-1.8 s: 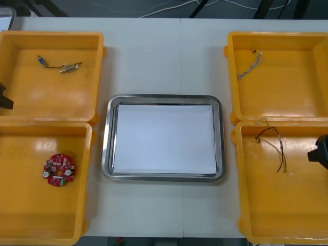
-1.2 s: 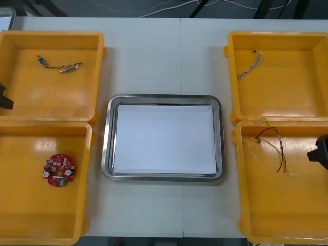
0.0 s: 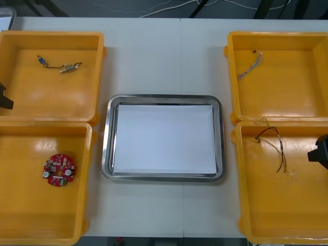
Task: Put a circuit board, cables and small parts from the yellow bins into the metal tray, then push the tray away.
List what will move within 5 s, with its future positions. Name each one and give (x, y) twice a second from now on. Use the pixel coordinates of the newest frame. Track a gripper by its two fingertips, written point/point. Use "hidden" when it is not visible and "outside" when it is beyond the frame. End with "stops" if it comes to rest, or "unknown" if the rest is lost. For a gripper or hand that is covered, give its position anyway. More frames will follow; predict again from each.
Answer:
robot's left gripper: (11, 106)/outside (11, 106)/outside (11, 106)/outside (11, 106)/outside (11, 106)/outside (11, 106)/outside (11, 106)/outside (11, 106)/outside (14, 106)/outside (17, 121)/outside (19, 150)/outside
robot's right gripper: (309, 158)/outside (309, 158)/outside (309, 158)/outside (309, 158)/outside (309, 158)/outside (309, 158)/outside (309, 158)/outside (309, 158)/outside (310, 157)/outside (297, 154)/(316, 156) (282, 159)/(300, 160)

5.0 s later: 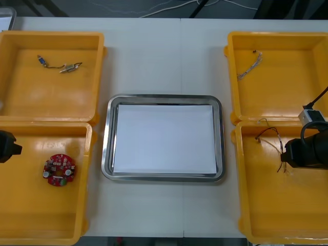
red circuit board: (59, 170) (59, 170) (59, 170) (60, 170) (60, 170) (60, 170) (60, 170) (61, 171) (59, 168) (36, 157) (18, 145)
multicolored wire harness: (274, 142) (274, 142) (274, 142) (274, 142) (274, 142) (274, 142) (273, 143) (274, 144) (281, 147) (292, 162) (297, 175)
robot's left gripper: (19, 150)/outside (36, 154)/(18, 155) (42, 167)/(25, 166) (61, 175)/(45, 174) (68, 185)/(52, 183) (68, 186)/(51, 183) (69, 185)/(52, 182) (72, 184)/(60, 181) (68, 183)/(65, 182) (41, 172)/(38, 172) (23, 160)/(20, 160)
robot's right gripper: (282, 159)/(300, 160) (282, 157)/(299, 158) (277, 165)/(294, 167) (278, 168)/(294, 169) (273, 169)/(289, 171) (274, 169)/(288, 170) (281, 170)/(282, 170) (291, 172)/(291, 172) (305, 173)/(305, 173) (319, 190)/(320, 190) (324, 207)/(324, 207)

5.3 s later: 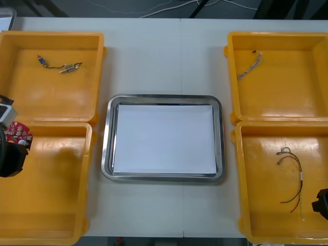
red circuit board: (14, 139) (37, 136) (60, 133) (81, 132) (102, 133) (116, 137) hidden hidden hidden hidden hidden
multicolored wire harness: (293, 179) (293, 179) (293, 179) (293, 179) (293, 179) (293, 179) (293, 179) (294, 179) (294, 180) (300, 173) (308, 165)
robot's left gripper: (19, 158)/(15, 157) (47, 149)/(43, 149) (67, 148)/(63, 148) (93, 148)/(89, 148) (107, 148)/(104, 147) (118, 152)/(115, 152) (126, 158)/(123, 157) (134, 163)/(131, 162) (137, 163)/(134, 163) (137, 162)/(134, 162) (144, 163)/(129, 161)
robot's right gripper: (314, 208)/outside (307, 199)/(327, 199) (306, 174)/(324, 174) (301, 171)/(319, 171) (295, 174)/(312, 174) (292, 177)/(308, 177) (292, 182)/(308, 182) (294, 182)/(302, 182) (297, 181)/(297, 181) (306, 179)/(306, 179) (315, 167)/(316, 167)

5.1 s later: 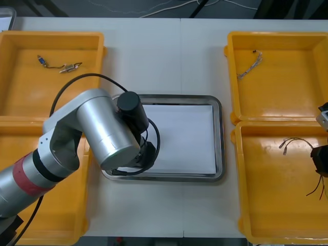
multicolored wire harness: (309, 163) (303, 145) (274, 135) (242, 139) (216, 146) (191, 153) (180, 159) stops
robot's left gripper: (146, 162)/(130, 160) (135, 141)/(117, 140) (101, 106)/(82, 109) (64, 89)/(45, 93) (39, 87)/(19, 89) (34, 85)/(15, 87) (29, 78)/(10, 80) (47, 69)/(31, 72) (49, 66)/(33, 68) (51, 65)/(37, 69) (52, 62)/(37, 65)
robot's right gripper: (315, 163)/(316, 163) (314, 145)/(314, 145) (278, 129)/(279, 129) (243, 136)/(243, 135) (221, 148)/(222, 147) (194, 147)/(194, 147) (178, 155)/(178, 154) (176, 161)/(176, 153) (177, 164)/(179, 147) (190, 152)/(197, 136) (209, 133)/(223, 122)

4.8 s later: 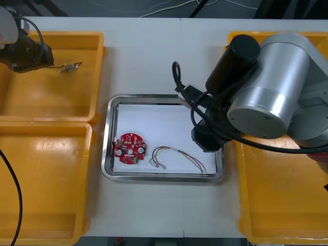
robot's left gripper: (52, 64)/(37, 67) (48, 58)/(34, 62) (47, 57)/(33, 61) (54, 58)/(40, 62) (54, 65)/(41, 70) (55, 61)/(42, 65) (55, 64)/(42, 69) (52, 56)/(38, 60) (49, 52)/(36, 56) (48, 60)/(34, 64) (43, 63)/(38, 64)
robot's right gripper: (198, 143)/(210, 129) (225, 119)/(243, 112) (254, 106)/(274, 107) (273, 99)/(293, 104) (285, 89)/(305, 93) (278, 71)/(296, 76) (262, 63)/(277, 69) (250, 63)/(265, 70) (242, 66)/(255, 73) stops

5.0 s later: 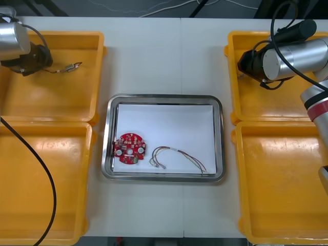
small blue part with wire: (44, 67) (45, 69) (42, 73) (41, 74) (57, 79) (83, 87) (105, 97) (125, 114) (127, 118) (128, 121) (128, 122)
gray twisted cable: (252, 65) (252, 65) (249, 65) (249, 68) (255, 75) (262, 84) (264, 88) (264, 88) (264, 88) (265, 87) (267, 86)
robot's left gripper: (43, 63)/(38, 64) (45, 67)/(40, 68) (43, 74)/(38, 75) (39, 71)/(33, 72) (55, 75)/(49, 76) (83, 84)/(77, 85) (106, 94)/(100, 95) (126, 109)/(121, 109) (129, 115)/(123, 115) (127, 115)/(122, 115) (125, 123)/(120, 123)
robot's right gripper: (241, 66)/(253, 73) (242, 65)/(254, 72) (240, 67)/(253, 72) (246, 71)/(247, 71) (250, 75)/(250, 75) (264, 86)/(264, 86) (264, 89)/(279, 90) (266, 93)/(281, 93) (261, 97)/(276, 97) (256, 96)/(270, 96) (262, 96)/(262, 96)

